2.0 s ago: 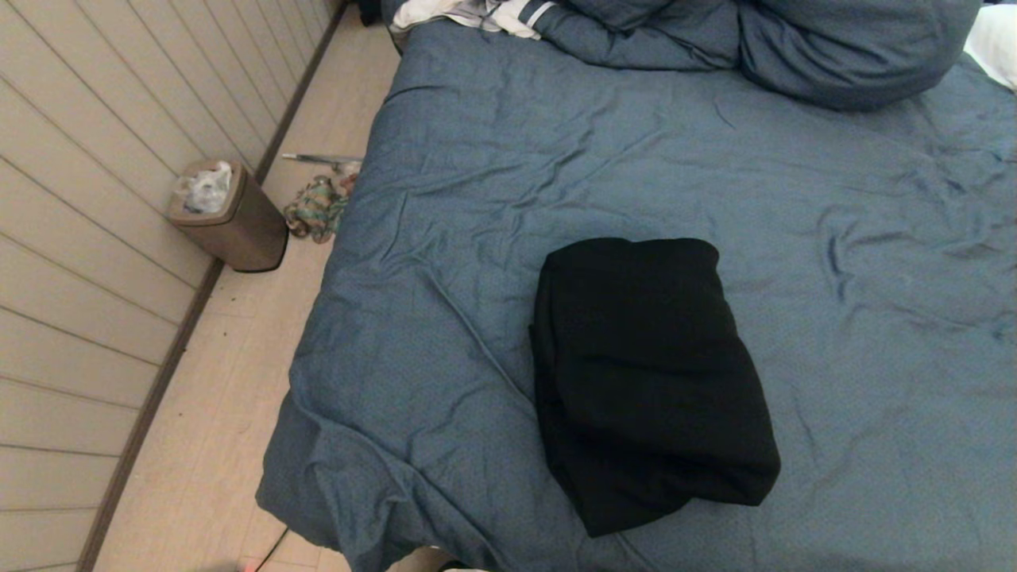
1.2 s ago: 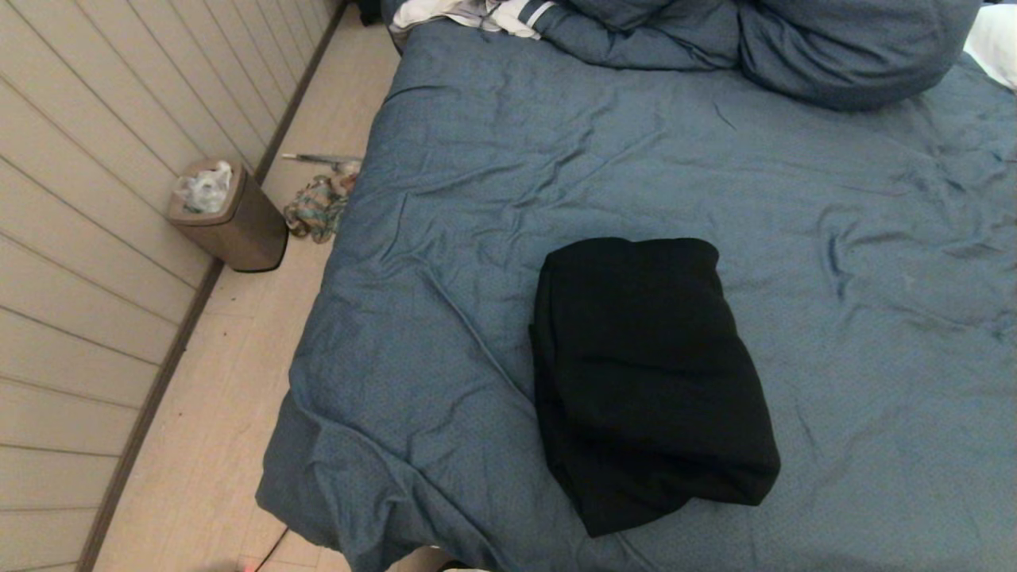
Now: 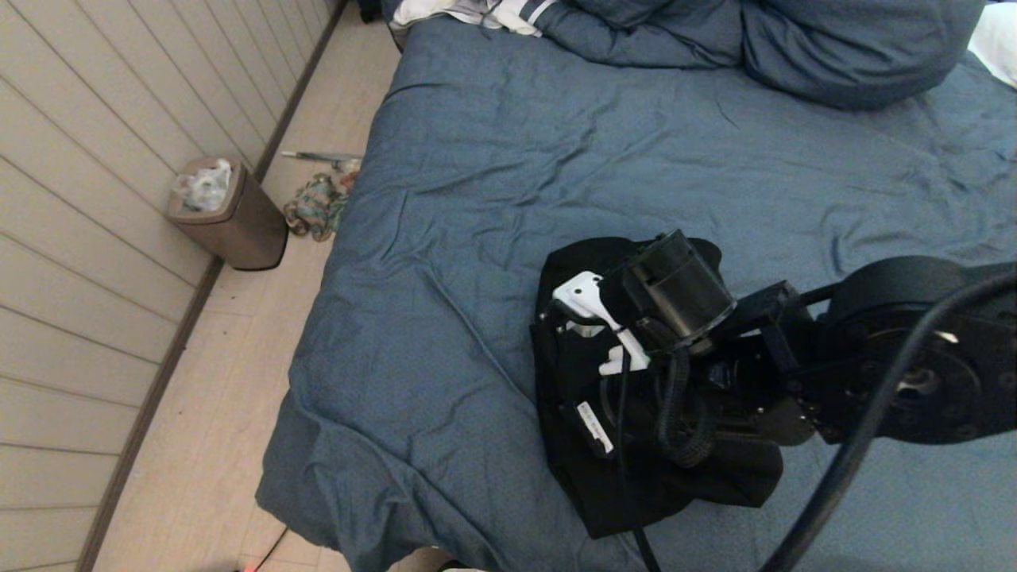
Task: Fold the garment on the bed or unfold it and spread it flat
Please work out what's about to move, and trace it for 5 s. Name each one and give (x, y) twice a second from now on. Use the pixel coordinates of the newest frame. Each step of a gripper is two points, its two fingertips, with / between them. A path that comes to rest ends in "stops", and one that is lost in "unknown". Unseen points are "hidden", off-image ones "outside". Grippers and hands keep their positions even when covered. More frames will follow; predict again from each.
black hoodie: (648, 381) (648, 381) (649, 381) (665, 378) (704, 375) (717, 378) (729, 380) stops
robot's left gripper: outside outside outside outside outside outside outside outside outside (218, 423)/(246, 415) (490, 399)/(552, 392)
robot's right gripper: (570, 409)/(607, 379) (552, 404)/(605, 359) (576, 378)/(579, 375) (665, 307)/(670, 304) (864, 327)/(870, 326) (929, 346)/(980, 348) (1004, 341)/outside outside (912, 318)/(915, 319) (853, 305)/(855, 306) (863, 318)/(865, 320)

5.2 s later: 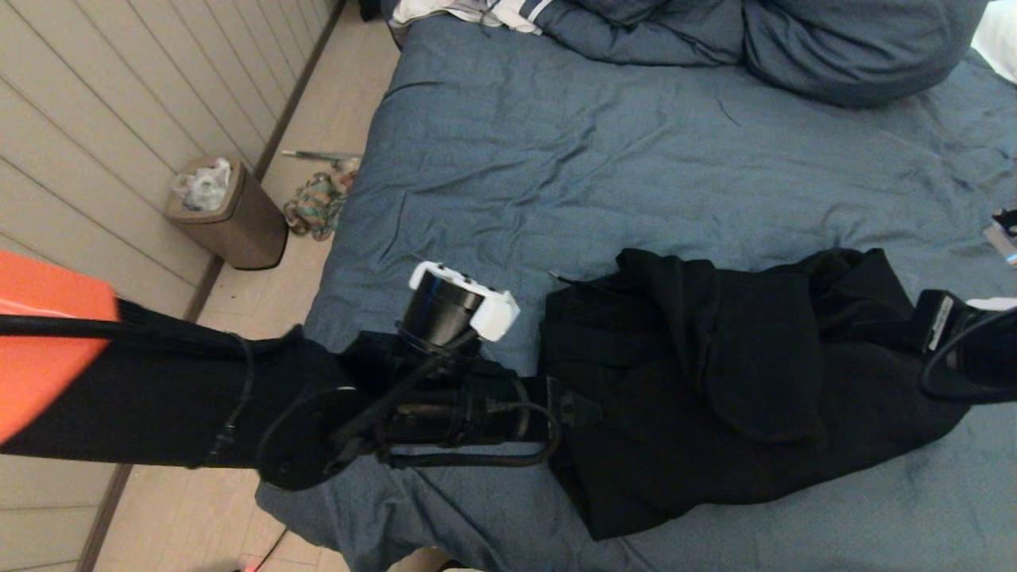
black hoodie: (734, 381) (734, 381) (734, 381) (679, 381) (616, 381) (566, 382) stops
robot's left gripper: (538, 413)/(609, 413) (558, 412)/(632, 416) (575, 417)/(615, 419) (568, 360)/(571, 360) (461, 364)/(463, 364) (376, 375)/(379, 375) (345, 380)/(382, 372) (297, 322)/(299, 321) (303, 346)/(304, 345) (306, 357)/(307, 357) (310, 362)/(310, 361)
robot's right gripper: (859, 329)/(861, 330) (853, 338)/(855, 339) (851, 343)/(853, 344) (849, 339)/(852, 340) (850, 342)/(852, 344) (847, 343)/(849, 344) (842, 345)/(844, 346) (833, 343)/(834, 344) (686, 360)/(696, 360) (536, 378)/(586, 353) (503, 388)/(568, 349)

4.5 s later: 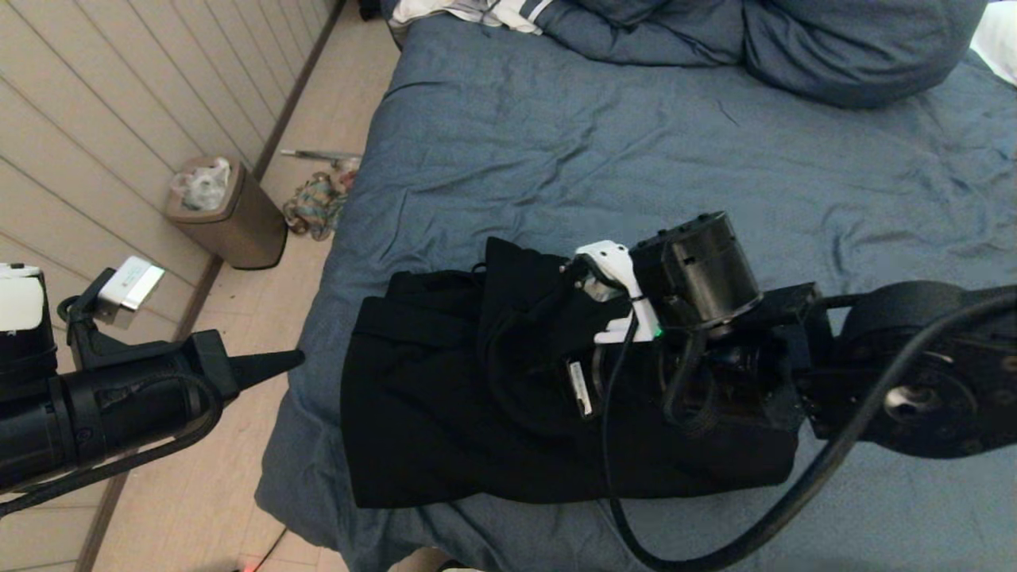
black hoodie: (566, 386) (566, 386) (566, 386) (566, 384) (566, 380) (567, 374) (569, 369) stops
robot's left gripper: (306, 357)/(307, 356) (309, 362)/(310, 361) (317, 372)/(318, 372) (322, 381)/(323, 380) (323, 383)/(324, 382) (326, 383)/(327, 383) (340, 399)/(341, 399) (342, 399)/(343, 398) (342, 399)/(343, 399) (340, 396)/(341, 396) (355, 378)/(356, 377)
robot's right gripper: (539, 375)/(588, 353) (506, 388)/(570, 351) (477, 406)/(543, 356) (512, 383)/(530, 367) (545, 267)/(548, 265) (576, 207)/(579, 207) (568, 210)/(601, 201) (614, 117)/(682, 108) (651, 116)/(685, 114) (713, 132)/(716, 132) (782, 309)/(785, 310)

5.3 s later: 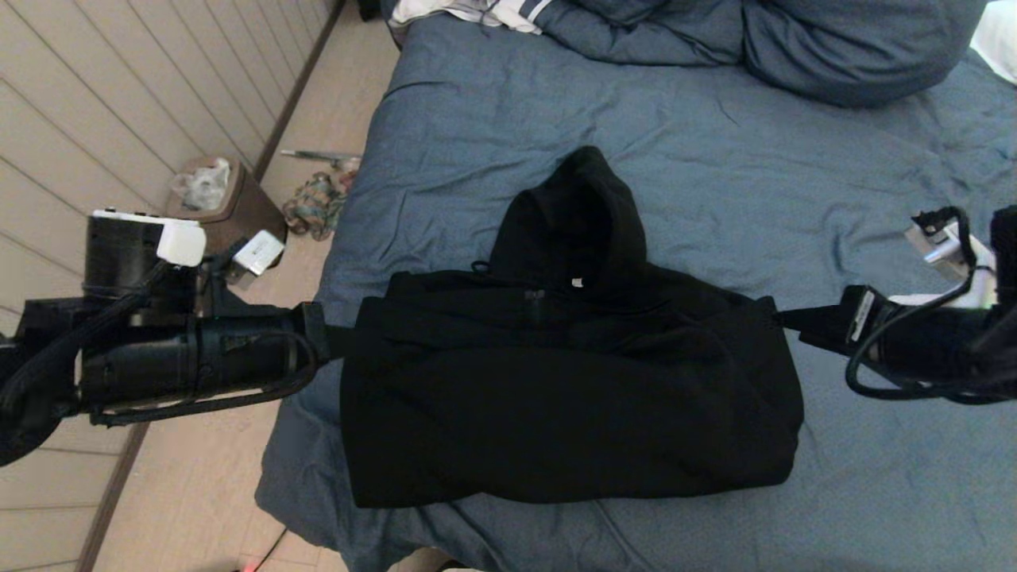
robot's left gripper: (376, 345)/(389, 339) (406, 337)/(443, 326) (367, 318)/(410, 302) (351, 317)/(396, 297) (394, 341)/(419, 334) (408, 338)/(411, 337) (414, 411)/(416, 411) (410, 542)/(413, 544) (416, 554)/(418, 556) stops
robot's right gripper: (779, 318)/(808, 334) (766, 323)/(814, 354) (760, 323)/(815, 358) (758, 324)/(816, 360) (757, 323)/(817, 361) (757, 323)/(817, 361) (753, 327)/(813, 365) (736, 334)/(795, 370) (748, 338)/(758, 345) (711, 300)/(733, 315) (634, 286)/(672, 307)

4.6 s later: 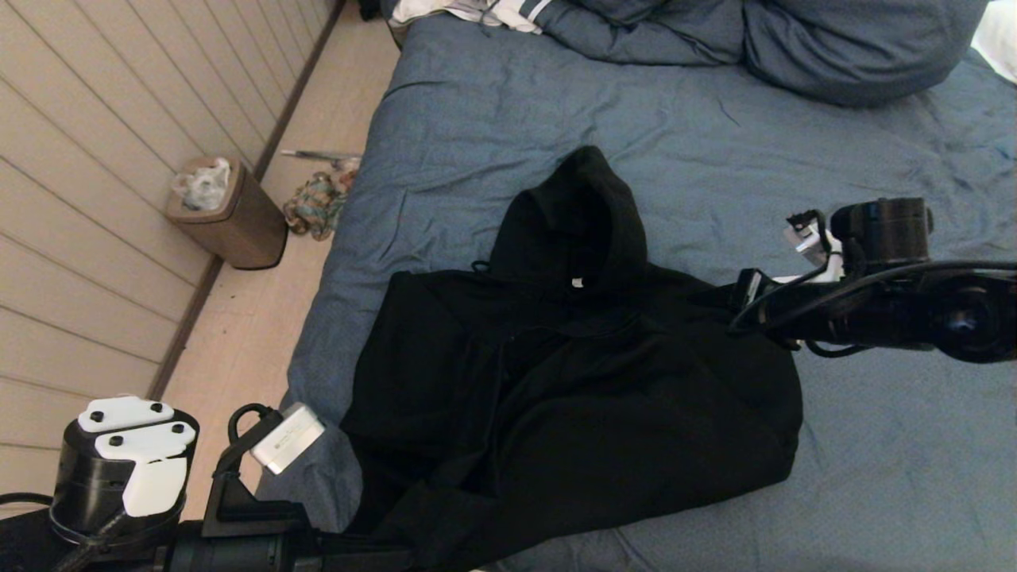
black hoodie: (564, 384) (564, 384) (564, 384) (564, 384) (563, 386) (562, 396) (572, 407) stops
robot's left gripper: (417, 552)/(420, 554) (415, 550)/(417, 553) (414, 551)/(416, 553) (414, 550)/(416, 553) (412, 549)/(414, 551) outside outside outside outside outside (388, 430)/(389, 430)
robot's right gripper: (694, 299)/(721, 316) (623, 288)/(663, 308) (616, 326)/(665, 343) (631, 361)/(660, 367) (647, 367)/(650, 367) (696, 410)/(699, 410) (791, 550)/(794, 549) outside outside/(833, 556) (761, 460)/(763, 459) (594, 439)/(596, 439)

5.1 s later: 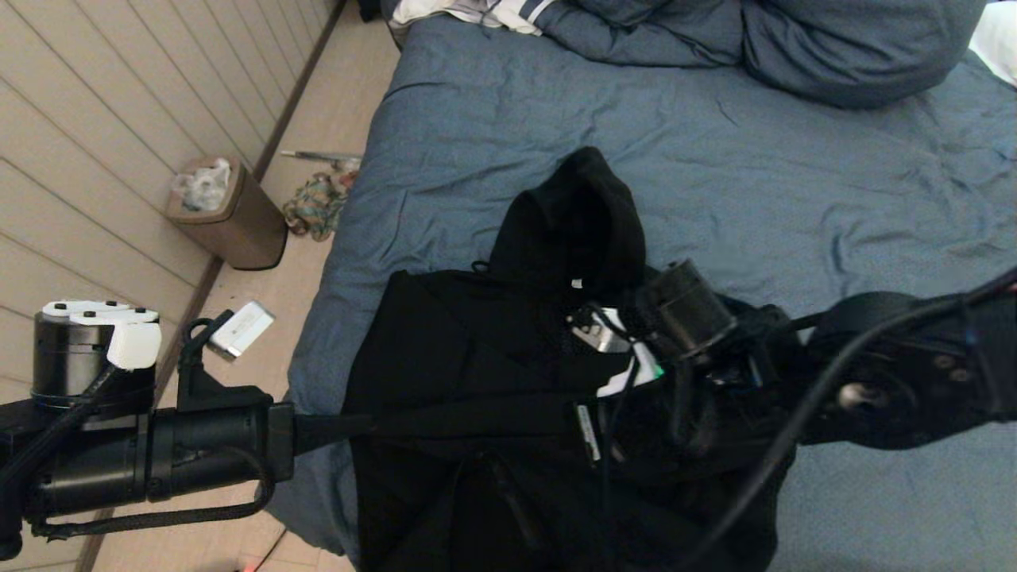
robot's left gripper: (379, 422)/(380, 422) (372, 442)/(373, 442) (371, 449)/(372, 449) (370, 443)/(371, 443) (383, 416)/(384, 416) (482, 411)/(483, 411) (591, 445)/(593, 445) (635, 465)/(636, 466) (636, 454)/(686, 467) (617, 453)/(689, 478) (646, 461)/(649, 462)
robot's right gripper: (560, 444)/(563, 443) (509, 488)/(511, 487) outside (602, 438)/(604, 437) (676, 372)/(705, 377) (748, 346)/(792, 368) (781, 347)/(814, 363) (830, 339)/(834, 342) (815, 331)/(851, 352) (808, 328)/(856, 357) (805, 328)/(856, 359)

